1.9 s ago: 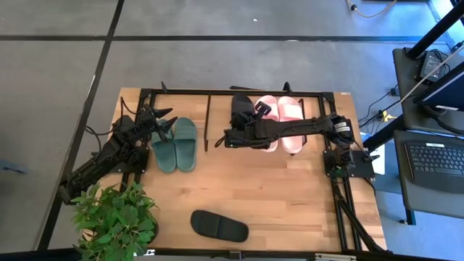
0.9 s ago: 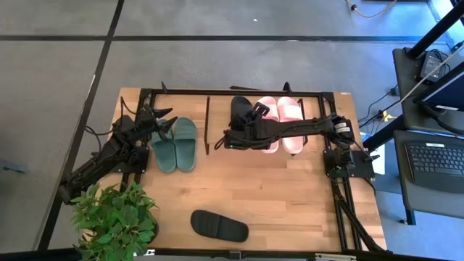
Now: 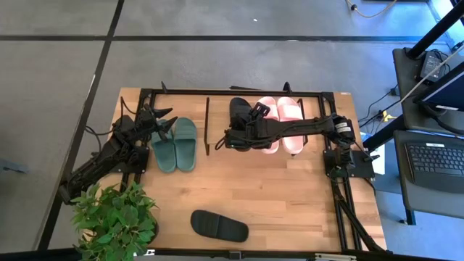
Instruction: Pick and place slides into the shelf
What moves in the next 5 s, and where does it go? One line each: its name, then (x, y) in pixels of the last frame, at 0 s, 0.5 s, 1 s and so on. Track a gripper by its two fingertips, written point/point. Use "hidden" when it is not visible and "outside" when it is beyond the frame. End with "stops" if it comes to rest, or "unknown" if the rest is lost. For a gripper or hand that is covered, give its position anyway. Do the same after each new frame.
black slide: (219, 226) (219, 226) (219, 226) (219, 226) (219, 226) (219, 226) (219, 225) (218, 224) (219, 203) (220, 156) (221, 124)
robot's right gripper: (244, 121)/(250, 112) (246, 119)/(252, 110) (242, 133)/(248, 123) (234, 188)/(235, 174) (225, 221)/(219, 211) (222, 221)/(215, 212) (214, 221)/(208, 212) (213, 219)/(211, 215) (215, 198)/(214, 198) (226, 143)/(226, 143) (228, 109)/(228, 109)

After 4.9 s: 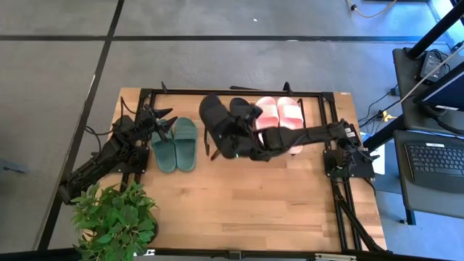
robot's left gripper: (173, 109)/(177, 116) (173, 109)/(177, 116) (176, 114)/(175, 117) (177, 109)/(175, 111) (194, 111)/(194, 113) (200, 112)/(200, 115) (200, 112)/(200, 115) (200, 113)/(200, 119) (201, 114)/(200, 116) (206, 114)/(205, 117) (207, 114)/(206, 116)
robot's right gripper: (229, 113)/(229, 112) (233, 106)/(233, 106) (235, 107)/(235, 107) (229, 111)/(229, 111) (228, 104)/(228, 104) (227, 102)/(228, 102) (227, 103)/(227, 103) (228, 104)/(228, 104) (226, 111)/(226, 111) (222, 115)/(222, 115) (221, 115)/(221, 115)

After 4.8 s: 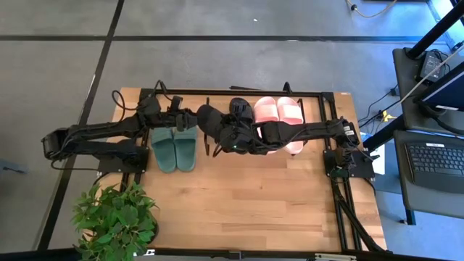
black slide: (221, 129) (220, 129) (219, 128) (219, 128) (220, 128) (222, 124) (220, 118) (220, 115) stops
robot's left gripper: (207, 115)/(207, 118) (207, 114)/(207, 116) (206, 112)/(206, 112) (208, 110)/(208, 110) (211, 108)/(211, 108) (217, 101)/(217, 101) (217, 96)/(217, 96) (218, 97)/(218, 97) (215, 96)/(216, 97) (217, 92)/(218, 93) (218, 91)/(220, 93)
robot's right gripper: (221, 115)/(221, 115) (221, 115)/(221, 115) (221, 116)/(221, 116) (229, 119)/(229, 118) (253, 124)/(254, 121) (264, 126)/(264, 124) (266, 131)/(267, 128) stops

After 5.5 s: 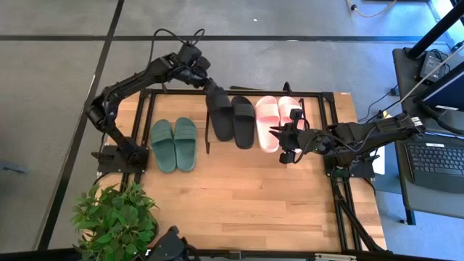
robot's left gripper: (213, 84)/(218, 87) (213, 75)/(218, 80) (199, 93)/(205, 99) (196, 94)/(203, 99) (200, 100)/(206, 106) (204, 96)/(211, 101) (209, 100)/(215, 105) (207, 99)/(213, 105) (202, 98)/(208, 104) (202, 86)/(208, 92) (207, 89)/(213, 96)
robot's right gripper: (270, 131)/(270, 128) (270, 130)/(270, 128) (271, 131)/(271, 129) (271, 131)/(272, 129) (272, 132)/(272, 129) (272, 132)/(272, 129) (272, 132)/(272, 129) (268, 130)/(269, 127) (260, 135)/(260, 132) (260, 135)/(261, 133) (251, 152)/(251, 149)

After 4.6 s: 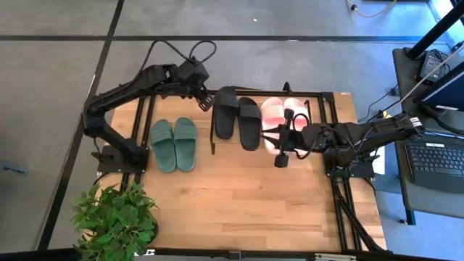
robot's left gripper: (203, 86)/(209, 92) (207, 89)/(213, 95) (206, 89)/(212, 95) (206, 89)/(211, 95) (209, 73)/(216, 79) (214, 68)/(220, 74) (218, 74)/(223, 80) (218, 80)/(224, 86) (220, 85)/(225, 92) stops
robot's right gripper: (259, 135)/(260, 132) (249, 154)/(249, 151) (244, 155)/(243, 153) (244, 148)/(244, 146) (239, 151)/(239, 148) (238, 147)/(238, 145) (237, 151)/(237, 148) (236, 156)/(236, 154) (234, 156)/(234, 154) (229, 144)/(229, 142) (229, 152)/(229, 140)

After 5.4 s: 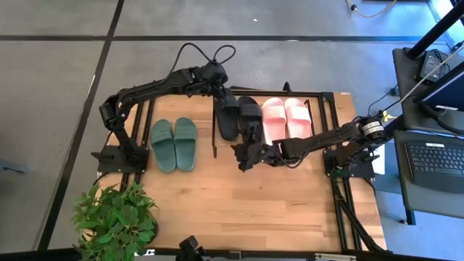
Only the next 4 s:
robot's right gripper: (231, 146)/(233, 131) (230, 142)/(232, 130) (230, 136)/(231, 133) (229, 137)/(229, 133) (228, 138)/(230, 133) (227, 145)/(229, 136) (224, 148)/(226, 136) (224, 148)/(225, 136) (222, 144)/(224, 134)

